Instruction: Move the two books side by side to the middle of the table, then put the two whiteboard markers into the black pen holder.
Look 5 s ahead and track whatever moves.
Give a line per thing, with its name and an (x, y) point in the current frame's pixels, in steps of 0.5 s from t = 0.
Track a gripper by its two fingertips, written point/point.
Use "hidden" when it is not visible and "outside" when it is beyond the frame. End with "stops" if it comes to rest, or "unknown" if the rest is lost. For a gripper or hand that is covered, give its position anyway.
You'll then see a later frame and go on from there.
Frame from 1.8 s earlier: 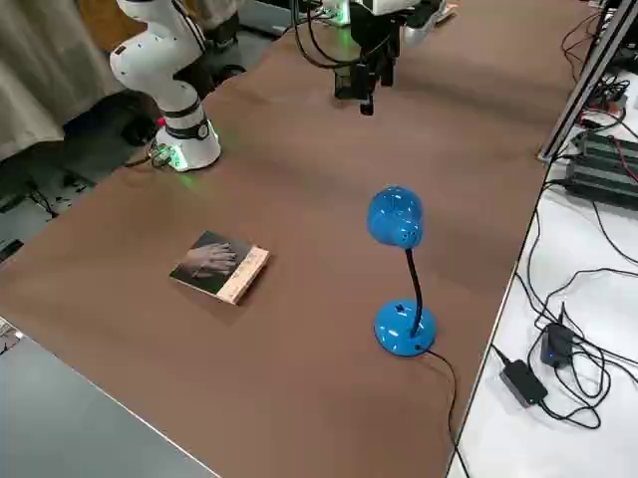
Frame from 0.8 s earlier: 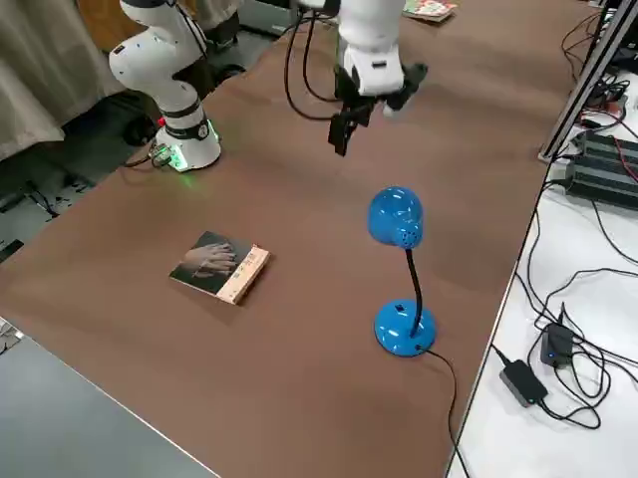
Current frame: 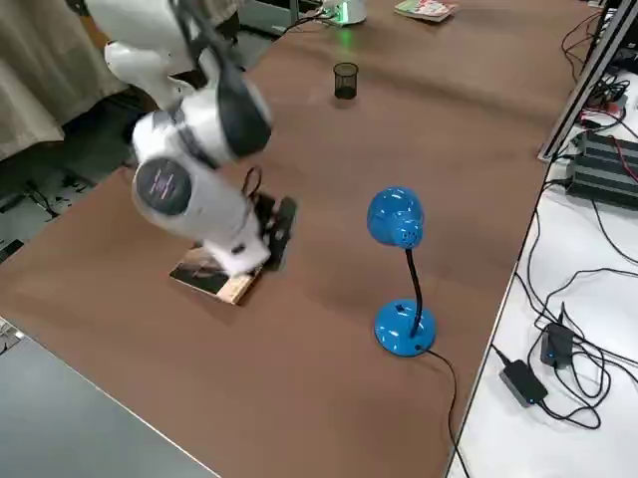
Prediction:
dark book with hands on cover: (219, 267) (219, 267) (219, 267) (219, 266) (219, 265) (219, 264) (224, 251) (229, 228) (237, 186) (245, 145) (304, 113)
colorful green and red book: (427, 9) (427, 9) (427, 9) (427, 9) (427, 9) (427, 9) (426, 8) (430, 6) (443, 5) (455, 3) (454, 42)
left gripper: (239, 245)/(249, 229) (230, 256)/(237, 252) (221, 266)/(225, 276) (216, 273)/(219, 288) (219, 272)/(221, 284) (221, 272)/(222, 280) (227, 259)/(228, 267) (233, 235)/(234, 243) (241, 194)/(242, 202) (249, 152)/(250, 160) (311, 118)/(312, 125)

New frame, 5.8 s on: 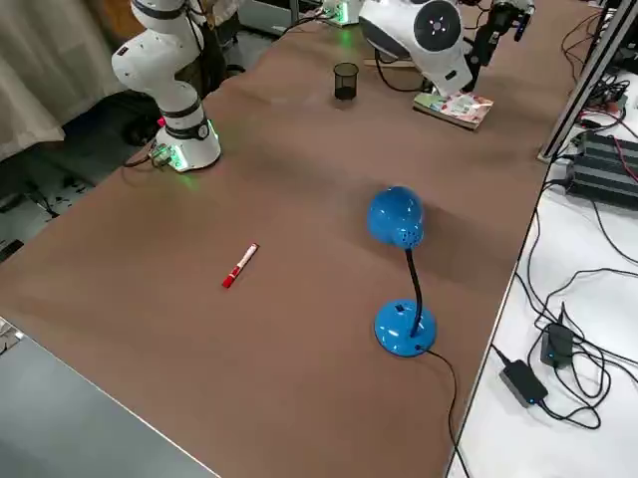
dark book with hands on cover: (399, 62) (412, 78) (426, 93) (431, 108) (432, 117) (433, 123) stops
whiteboard marker with red cap: hidden hidden (430, 16) (430, 16) (430, 16) (430, 16) (430, 16) (431, 15) (431, 15) (438, 11) (448, 5)
left gripper: (411, 62)/(411, 69) (420, 78)/(419, 85) (429, 95)/(428, 102) (431, 109)/(430, 116) (433, 118)/(432, 134) (436, 123)/(434, 155) (429, 130)/(427, 170) (383, 144)/(383, 158) (336, 158)/(339, 147) (300, 188)/(301, 170) (272, 229)/(266, 217)
right gripper: (469, 89)/(518, 40) (484, 58)/(514, 26) (499, 27)/(509, 13) outside outside outside outside outside (432, 12)/(445, 19) outside outside

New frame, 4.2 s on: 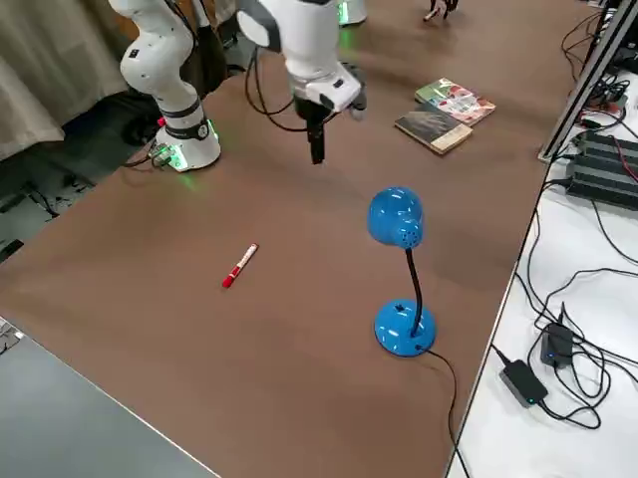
whiteboard marker with red cap: (240, 266) (240, 266) (240, 266) (240, 266) (240, 266) (240, 266) (239, 265) (248, 262) (262, 227) (277, 186) (293, 144)
whiteboard marker with red cap: (432, 15) (442, 9) (452, 2) (454, 2) (450, 7) (432, 12) (391, 19) (364, 33) (359, 42) (360, 50) (361, 58)
left gripper: (317, 163)/(321, 142) (289, 204)/(287, 189) (261, 245)/(253, 235) (247, 269)/(235, 259) (243, 281)/(227, 268) (240, 286)/(224, 273) (239, 278)/(229, 272) (247, 274)/(238, 269) (260, 238)/(251, 234) (275, 195)/(266, 191) (290, 152)/(281, 148)
right gripper: (432, 12)/(445, 19) outside outside outside outside (438, 8)/(442, 14) (400, 14)/(403, 20) (371, 29)/(374, 35) (365, 38)/(369, 44) (365, 46)/(370, 52) (366, 53)/(371, 59)

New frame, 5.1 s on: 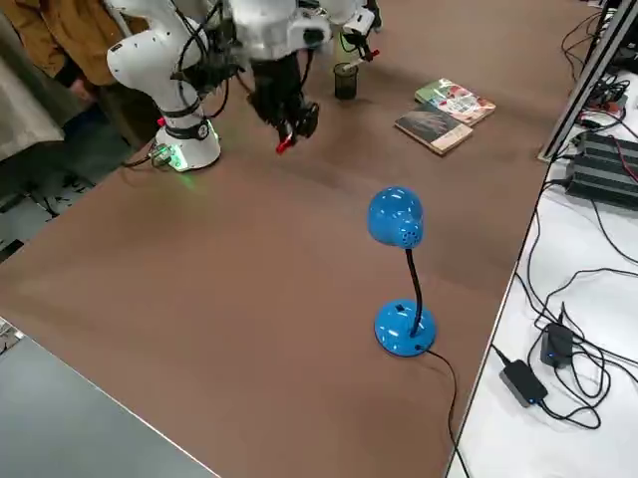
whiteboard marker with red cap: (296, 135) (334, 98) (351, 76) (354, 65) (353, 52) (348, 38) (344, 24) (348, 25) (359, 34) (373, 38) (387, 42)
whiteboard marker with red cap: (361, 60) hidden hidden (348, 77) stops
left gripper: (293, 143)/(284, 139) (330, 104)/(323, 100) (347, 80)/(341, 76) (351, 66)/(345, 62) (349, 51)/(344, 49) (344, 35)/(340, 36) (340, 19)/(336, 22) (344, 18)/(340, 22) (354, 27)/(350, 31) (369, 31)/(364, 35) (384, 36)/(379, 40)

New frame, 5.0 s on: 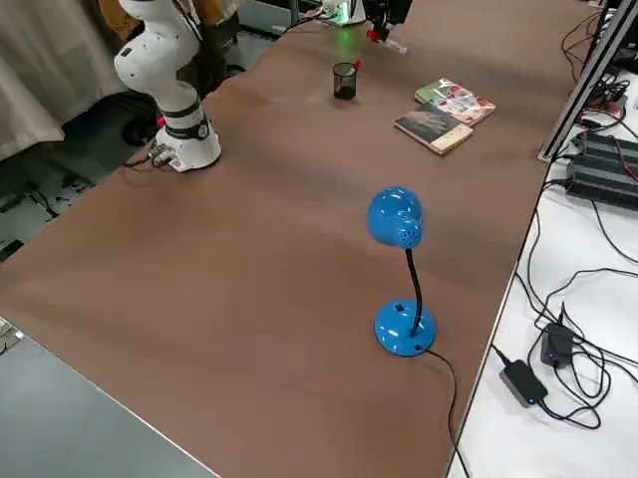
whiteboard marker with red cap: (387, 42) (384, 31) (378, 27) (367, 33) (357, 40) (353, 49) (349, 52) (346, 55) (343, 57) (343, 66) (344, 79)
left gripper: (384, 36)/(379, 40) (381, 23)/(376, 27) (376, 18)/(369, 22) (365, 24)/(359, 27) (356, 30)/(349, 33) (352, 39)/(345, 42) (349, 43)/(341, 46) (346, 46)/(338, 49) (343, 48)/(335, 51) (345, 48)/(333, 52) (349, 47)/(330, 54)

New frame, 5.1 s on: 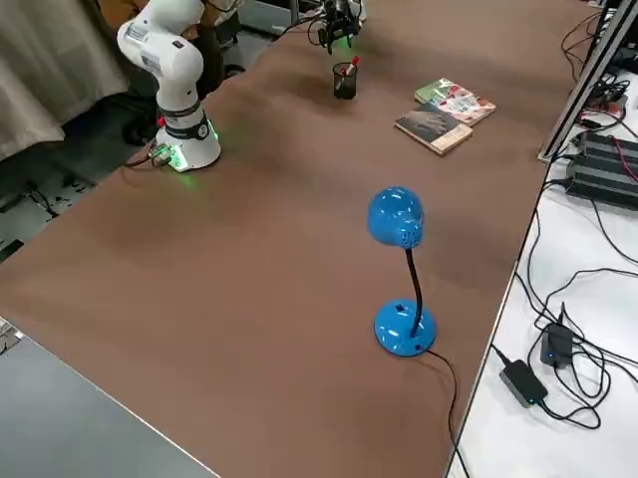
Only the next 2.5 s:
left gripper: (350, 47)/(330, 54) (380, 54)/(359, 60) (410, 61)/(388, 65) (422, 69)/(405, 68) (405, 76)/(403, 67) (388, 84)/(401, 65)

